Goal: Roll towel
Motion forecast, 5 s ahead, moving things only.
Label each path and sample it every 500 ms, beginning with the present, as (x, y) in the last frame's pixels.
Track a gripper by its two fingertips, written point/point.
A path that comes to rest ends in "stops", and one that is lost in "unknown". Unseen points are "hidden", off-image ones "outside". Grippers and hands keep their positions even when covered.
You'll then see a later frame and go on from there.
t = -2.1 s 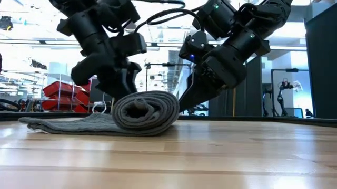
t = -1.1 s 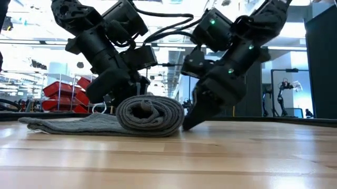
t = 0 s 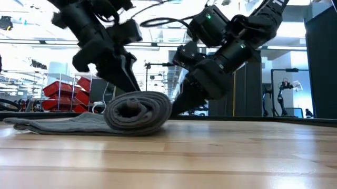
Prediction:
gray towel: (113, 117) (102, 117) (110, 118) (121, 119) (177, 120) (205, 118) (201, 114) (207, 119) (198, 116) (188, 113) (187, 112)
left gripper: (141, 97)/(144, 96) (117, 73)/(119, 71) (117, 95)/(123, 93) (125, 122)/(135, 120) (174, 127)/(178, 124) (199, 128)/(202, 125) (199, 127)/(202, 124) (200, 128)/(203, 125) (196, 127)/(200, 124) (190, 126)/(194, 123) (187, 121)/(191, 119)
right gripper: (165, 119)/(163, 115) (170, 122)/(167, 118) (167, 129)/(165, 124) (180, 130)/(176, 126) (232, 131)/(225, 126) (242, 120)/(235, 115) (232, 106)/(224, 102) (247, 123)/(239, 119) (233, 116)/(225, 110) (222, 109)/(216, 102) (219, 106)/(214, 100)

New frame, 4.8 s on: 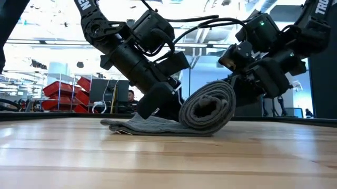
gray towel: (187, 113) (185, 110) (183, 110) (181, 110) (179, 109) (177, 110) (171, 111) (162, 113) (160, 116) (157, 116) (157, 116)
left gripper: (189, 125)/(192, 122) (186, 116)/(189, 113) (183, 110)/(186, 108) (180, 113)/(184, 110) (176, 118)/(180, 116) (169, 112)/(174, 109) (158, 70)/(161, 69) (167, 88)/(171, 85) (152, 106)/(161, 101) (148, 109)/(158, 103) (138, 94)/(142, 92)
right gripper: (222, 109)/(217, 103) (213, 102)/(209, 96) (208, 98)/(205, 93) (205, 97)/(202, 91) (200, 95)/(197, 90) (195, 95)/(193, 89) (187, 98)/(184, 93) (173, 91)/(171, 87) (173, 97)/(171, 94) (169, 101)/(166, 97) (160, 93)/(157, 91)

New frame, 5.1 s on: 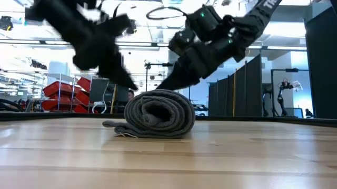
gray towel: (156, 115) (156, 115) (159, 115) (163, 114) (156, 114) (143, 113) (138, 113) (137, 113) (132, 113) stops
left gripper: (135, 90)/(138, 89) (130, 119)/(135, 117) (137, 120)/(142, 118) (144, 121)/(150, 119) (144, 121)/(149, 119) (138, 119)/(143, 117) (147, 119)/(153, 117) (149, 119)/(154, 118) stops
right gripper: (158, 91)/(155, 89) (162, 104)/(157, 101) (165, 108)/(160, 105) (168, 113)/(162, 110) (173, 115)/(167, 112) (178, 115)/(173, 112) (166, 106)/(163, 103) (176, 116)/(166, 113) (178, 118)/(165, 114) (175, 113)/(164, 110) (170, 98)/(165, 95)

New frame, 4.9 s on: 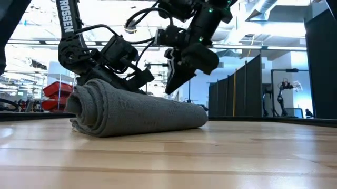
gray towel: (130, 110) (130, 111) (129, 112) (129, 112) (129, 112) (129, 112) (130, 112) (131, 116) (136, 116) stops
left gripper: (151, 119)/(156, 118) (151, 119)/(156, 118) (149, 119)/(154, 117) (147, 118)/(152, 116) (137, 119)/(143, 117) (118, 121)/(123, 119) (98, 124)/(103, 121) (100, 125)/(105, 122) (90, 124)/(96, 121) (82, 123)/(87, 118) (87, 113)/(95, 100)
right gripper: (168, 94)/(165, 92) (174, 113)/(165, 109) (162, 114)/(154, 109) (150, 114)/(142, 108) (136, 110)/(128, 104) (119, 100)/(112, 94) (101, 89)/(96, 85) (117, 111)/(104, 104) stops

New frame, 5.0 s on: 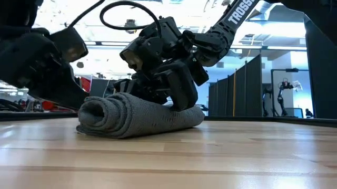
gray towel: (136, 116) (137, 116) (137, 116) (140, 117) (146, 119) (148, 117) (137, 116) stops
left gripper: (87, 113)/(95, 100) (90, 119)/(95, 110) (87, 120)/(93, 113) (91, 125)/(98, 118) (94, 128)/(103, 119) (93, 128)/(102, 120) (110, 93)/(115, 90) (121, 50)/(124, 42) (118, 51)/(121, 44) (109, 70)/(111, 67) (105, 76)/(108, 72)
right gripper: (119, 113)/(104, 106) (120, 113)/(104, 106) (120, 113)/(104, 106) (125, 113)/(108, 106) (140, 115)/(116, 107) (126, 100)/(116, 93) (149, 61)/(145, 57) (175, 54)/(172, 51) (172, 63)/(168, 60) (150, 90)/(147, 88) (149, 90)/(146, 87)

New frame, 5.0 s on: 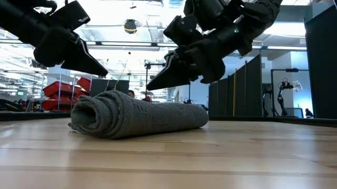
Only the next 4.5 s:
gray towel: (135, 115) (135, 115) (135, 115) (136, 115) (142, 115) (152, 115) (151, 115) (151, 115) (151, 115) (146, 115)
left gripper: (105, 76)/(108, 72) (105, 77)/(107, 72) (104, 78)/(107, 74) (125, 98)/(131, 95) (136, 112)/(143, 109) (142, 114)/(148, 111) (142, 114)/(148, 111) (142, 114)/(148, 111) (142, 114)/(148, 111) (139, 113)/(145, 110)
right gripper: (149, 90)/(146, 87) (151, 105)/(147, 102) (154, 106)/(150, 103) (157, 108)/(152, 105) (172, 114)/(160, 110) (181, 115)/(169, 111) (172, 104)/(168, 102) (177, 104)/(174, 102) (195, 120)/(186, 117) (183, 110)/(178, 106)

